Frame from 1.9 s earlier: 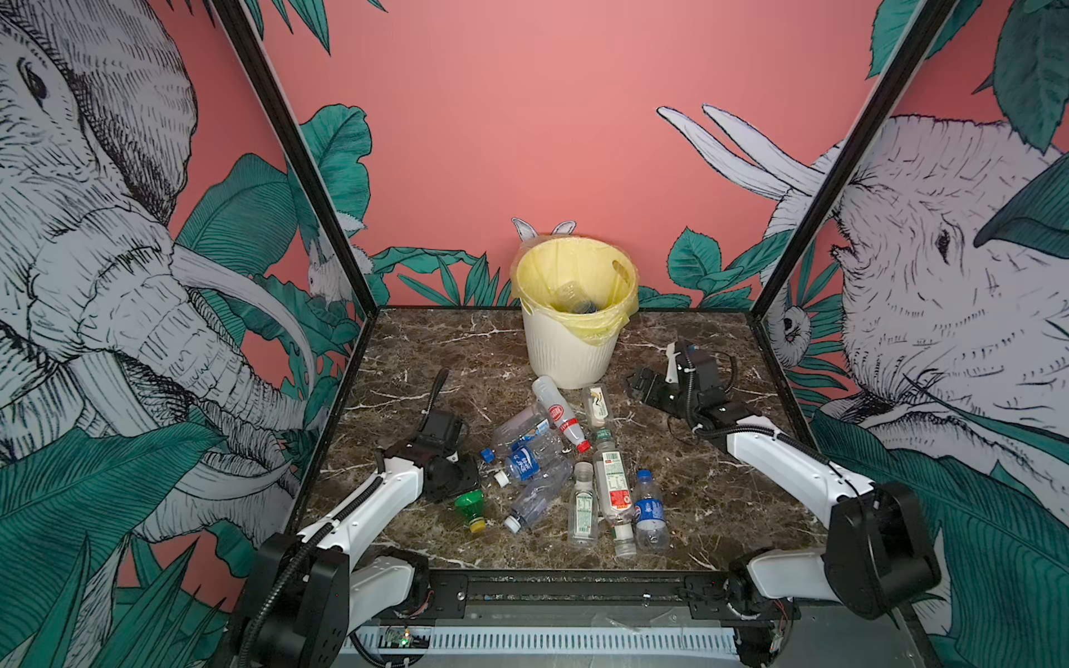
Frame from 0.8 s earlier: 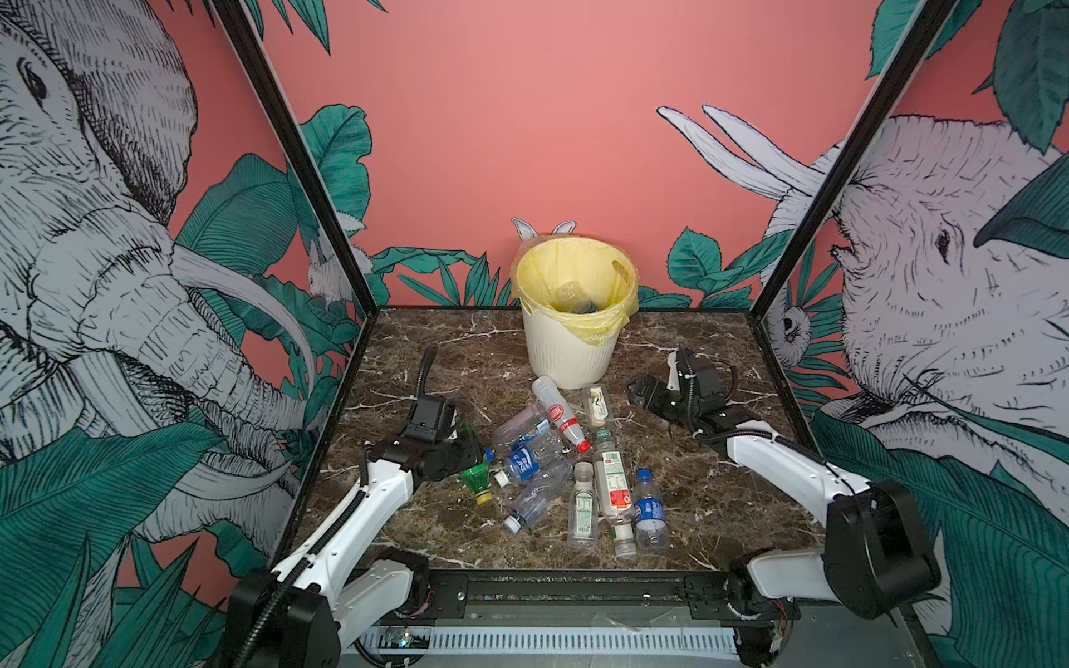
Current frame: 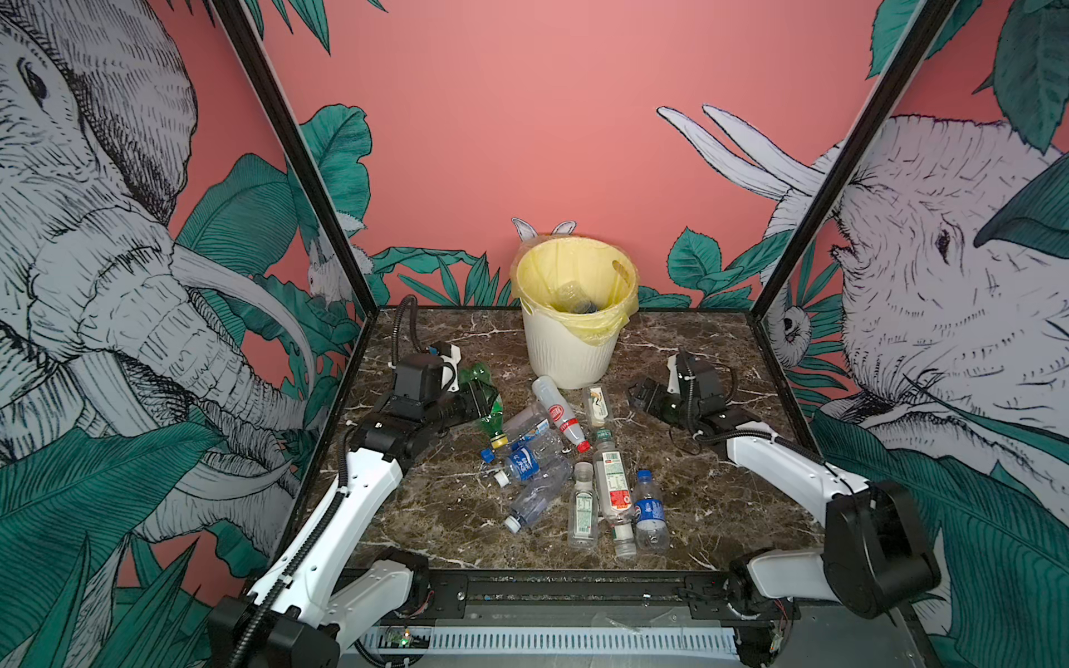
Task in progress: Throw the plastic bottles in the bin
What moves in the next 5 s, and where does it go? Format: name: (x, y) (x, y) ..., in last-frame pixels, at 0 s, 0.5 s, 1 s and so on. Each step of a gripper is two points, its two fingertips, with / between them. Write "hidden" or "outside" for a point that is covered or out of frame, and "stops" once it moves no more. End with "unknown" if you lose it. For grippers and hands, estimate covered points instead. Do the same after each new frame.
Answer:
green bottle with yellow cap: (486, 404) (494, 373) (497, 357) (499, 297) hidden hidden hidden hidden hidden hidden hidden
left gripper: (498, 394)/(474, 386) (505, 365)/(482, 357) (507, 350)/(484, 342) (511, 289)/(488, 281) (543, 240)/(518, 230) (529, 234)/(501, 226) (509, 272)/(484, 265) (506, 314)/(485, 304) (504, 342)/(487, 330) (504, 361)/(488, 350) (504, 376)/(489, 365)
right gripper: (628, 392)/(641, 379) (628, 392)/(641, 380) (627, 394)/(641, 381) (628, 394)/(641, 381) (639, 394)/(652, 381) (647, 396)/(660, 382) (653, 404)/(667, 388) (656, 416)/(669, 400) (652, 433)/(665, 418) (647, 452)/(658, 436) (642, 472)/(653, 455)

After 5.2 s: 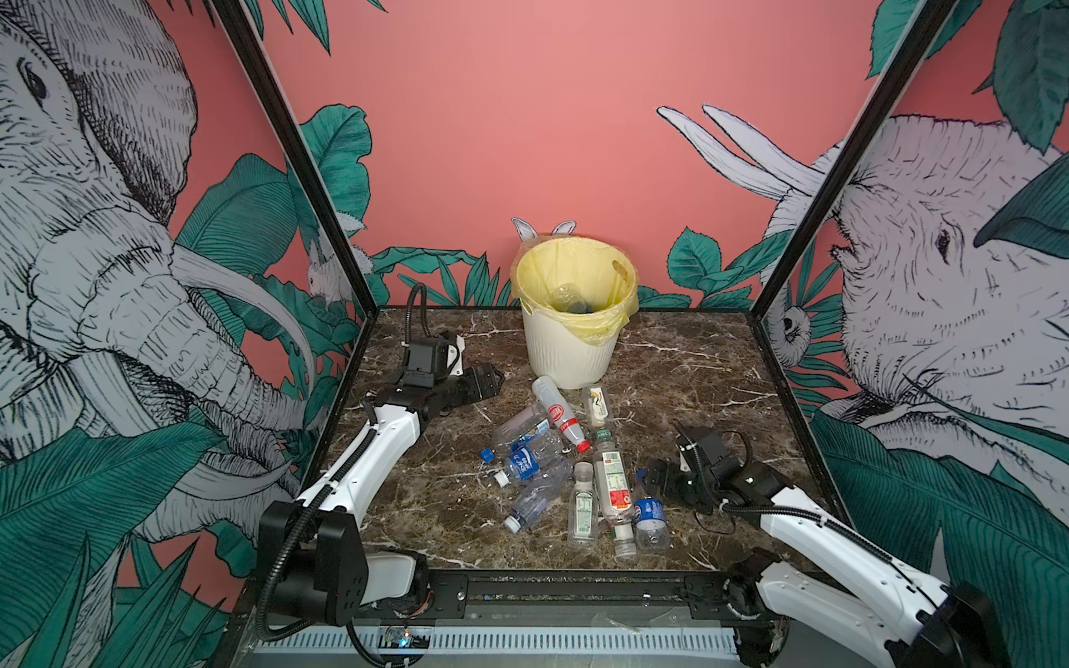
blue-label bottle with blue cap: (650, 513) (651, 513) (651, 513) (655, 507) (661, 499) (664, 477) (662, 455) (656, 434) (643, 409) (640, 384) (640, 362)
right gripper: (641, 483)/(653, 464) (643, 498)/(657, 481) (642, 508)/(662, 498) (645, 503)/(667, 499) (649, 495)/(672, 493) (652, 474)/(674, 471) (650, 451)/(672, 447) (643, 429)/(666, 426) (635, 405)/(656, 399) (630, 381)/(653, 374) (628, 357)/(653, 354)

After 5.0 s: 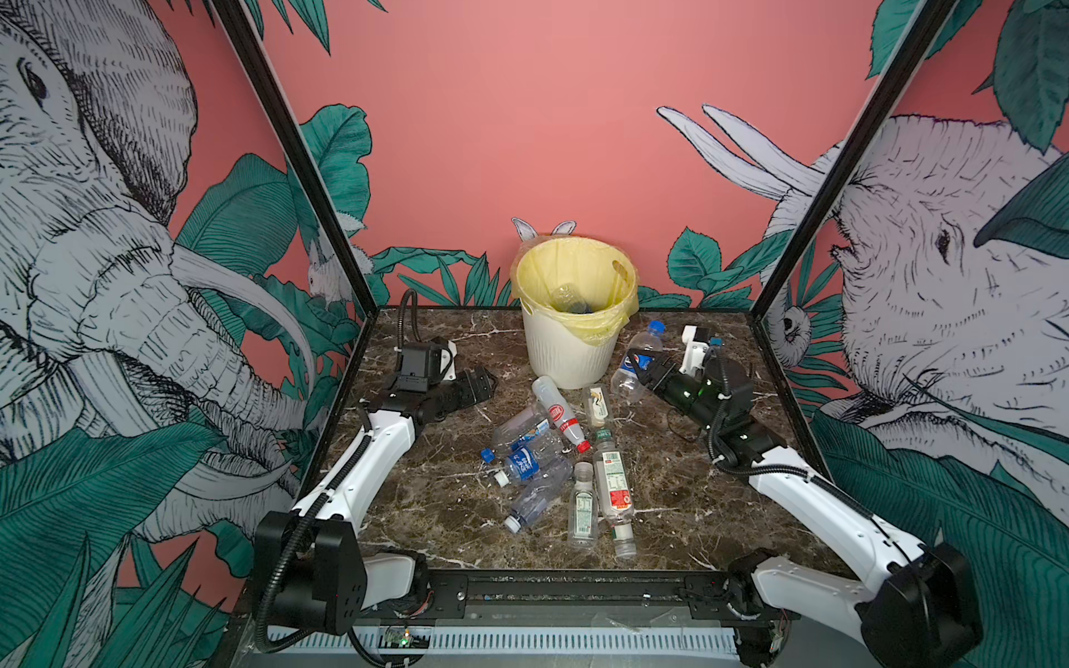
blue-label bottle with blue cap: (640, 361) (633, 330) (590, 259) hidden hidden hidden hidden hidden hidden hidden hidden
left gripper: (496, 381)/(483, 369) (497, 381)/(484, 369) (497, 383)/(483, 371) (500, 385)/(486, 371) (506, 388)/(489, 372) (512, 397)/(496, 380) (520, 411)/(508, 393) (528, 423)/(520, 404) (533, 431)/(525, 411) (531, 435)/(522, 416) (529, 437)/(515, 420)
right gripper: (628, 356)/(653, 352) (623, 315)/(650, 313) (590, 231)/(618, 226) (608, 297)/(632, 293) (621, 336)/(644, 333) (623, 363)/(644, 358) (622, 375)/(642, 369) stops

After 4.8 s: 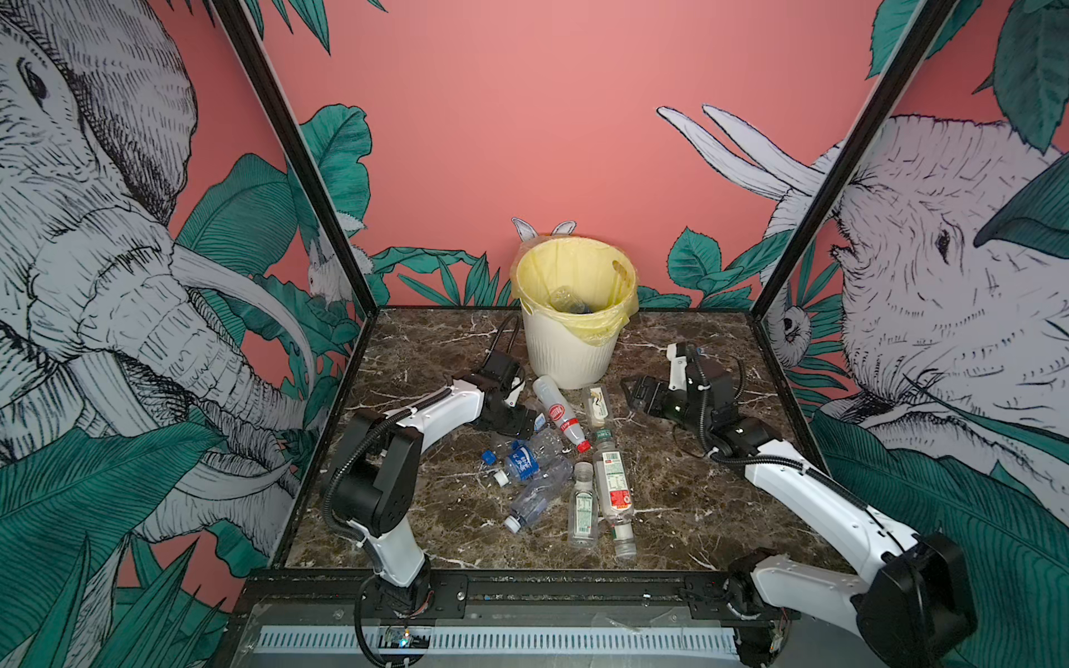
clear bottle with blue cap: (518, 434) (515, 432) (509, 430) (501, 425) (498, 417) (499, 406) (502, 393) (504, 377) (503, 370) (497, 345) (555, 267)
left gripper: (529, 438)/(519, 419) (527, 436)/(509, 421) (522, 437)/(501, 424) (513, 434)/(491, 424) (510, 426)/(489, 416) (509, 411)/(491, 400) (512, 395)/(492, 385) (513, 378)/(493, 366) (515, 369)/(491, 361) (513, 343)/(486, 339) (569, 249)/(539, 240)

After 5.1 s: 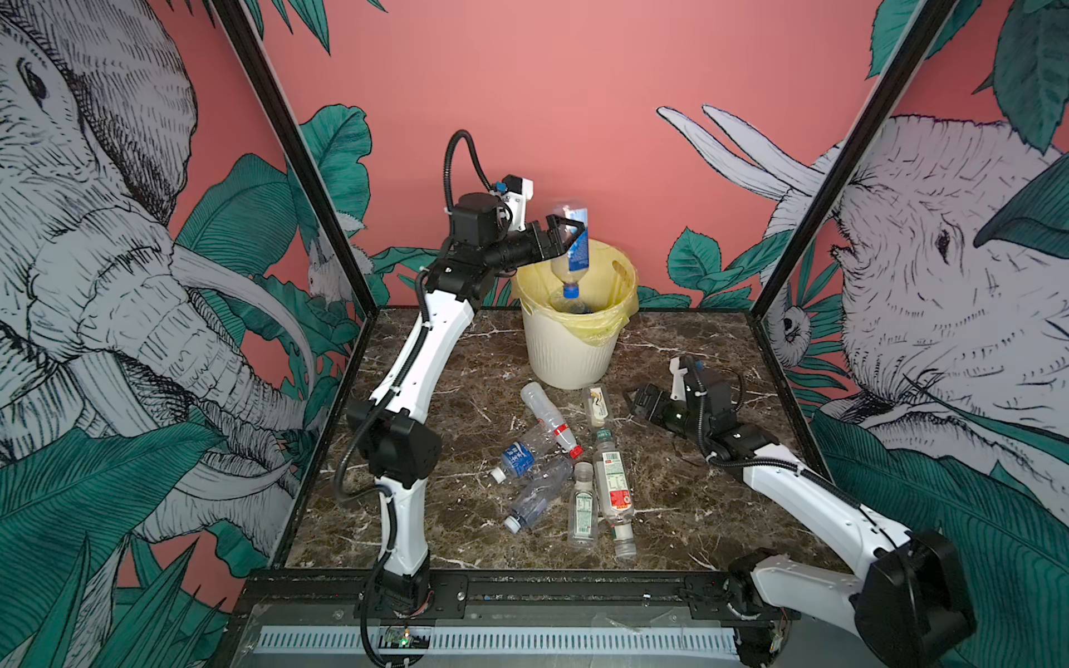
clear bottle with blue cap: (570, 249) (570, 301) stops
left gripper: (583, 227)/(553, 217) (539, 255)/(514, 240) (525, 294)/(503, 280) (511, 334)/(493, 321) (509, 350)/(492, 337) (508, 366)/(492, 353) (506, 382)/(491, 369) (504, 389)/(491, 375) (502, 395)/(491, 380) stops
right gripper: (625, 394)/(641, 384) (634, 398)/(652, 390) (636, 408)/(652, 398) (638, 417)/(653, 406) (633, 427)/(646, 414) (627, 436)/(640, 421) (621, 446)/(633, 429) (615, 456)/(630, 442) (608, 466)/(626, 455) (601, 476)/(623, 468) (607, 478)/(632, 472)

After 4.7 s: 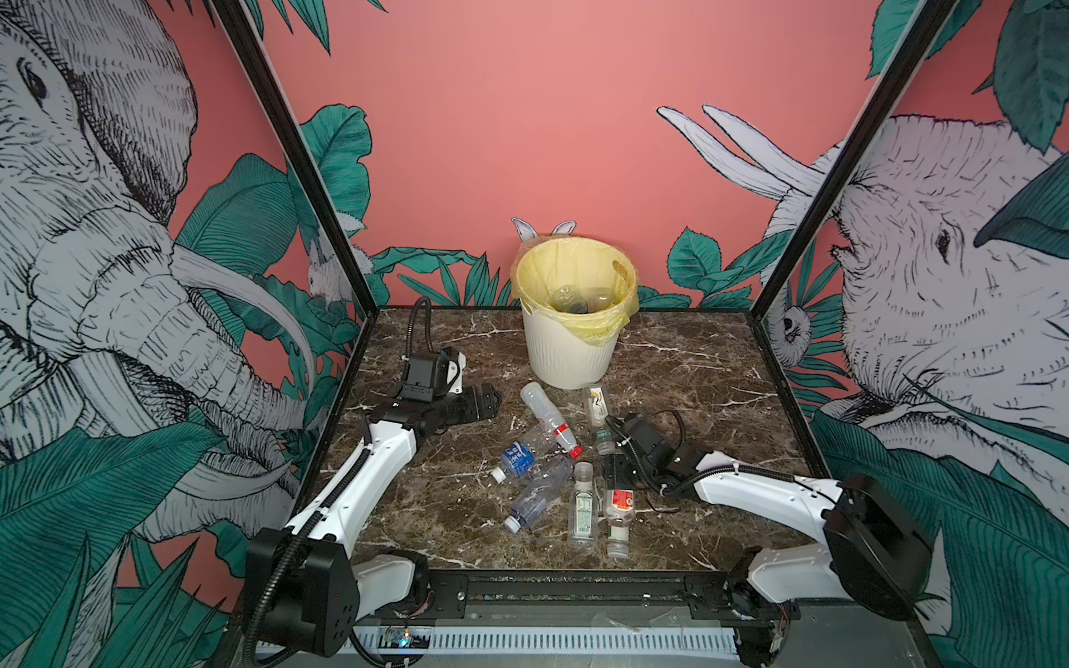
bottle with red and white label: (618, 499) (625, 499) (626, 479) (624, 466) (622, 453) (620, 439) (620, 405) (630, 381) (626, 322) (591, 267) (565, 292)
right gripper: (603, 478)/(628, 471) (610, 478)/(635, 473) (613, 458)/(636, 451) (613, 441)/(636, 434) (613, 425)/(636, 417) (613, 409)/(636, 401) (614, 374)/(639, 368) (629, 352)/(654, 350) (628, 294)/(653, 294) (610, 229)/(636, 228) (610, 242)/(635, 239)

